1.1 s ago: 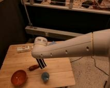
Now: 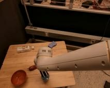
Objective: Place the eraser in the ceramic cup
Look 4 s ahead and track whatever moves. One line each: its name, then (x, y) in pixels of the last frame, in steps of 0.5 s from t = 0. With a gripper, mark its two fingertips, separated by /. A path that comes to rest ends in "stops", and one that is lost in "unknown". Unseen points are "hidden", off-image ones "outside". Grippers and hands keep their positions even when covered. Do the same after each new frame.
blue ceramic cup: (45, 77) (45, 77) (45, 77) (45, 77) (45, 77) (45, 77) (44, 76) (42, 75) (41, 75)
robot's right gripper: (35, 62)/(41, 58) (36, 63)/(42, 59) (37, 62)/(43, 59) (37, 63)/(43, 60) (36, 64)/(42, 61) (36, 65)/(42, 61) (33, 66)/(46, 59) stops

